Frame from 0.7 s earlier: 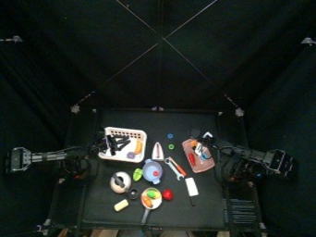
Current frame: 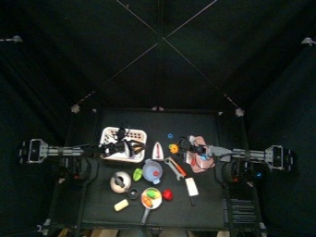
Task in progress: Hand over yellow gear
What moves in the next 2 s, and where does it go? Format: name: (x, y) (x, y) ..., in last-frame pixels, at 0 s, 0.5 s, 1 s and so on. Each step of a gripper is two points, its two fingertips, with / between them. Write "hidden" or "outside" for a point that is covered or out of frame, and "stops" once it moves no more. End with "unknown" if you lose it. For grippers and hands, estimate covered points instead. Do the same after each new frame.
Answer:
yellow gear: (173, 148) (169, 149) (165, 150) stops
robot's left gripper: (144, 144)/(147, 149) (157, 145)/(161, 149) (161, 148)/(166, 151) (164, 150)/(166, 152) (164, 151)/(166, 152)
robot's right gripper: (174, 155)/(175, 145) (168, 156)/(169, 146) (165, 158)/(166, 147) stops

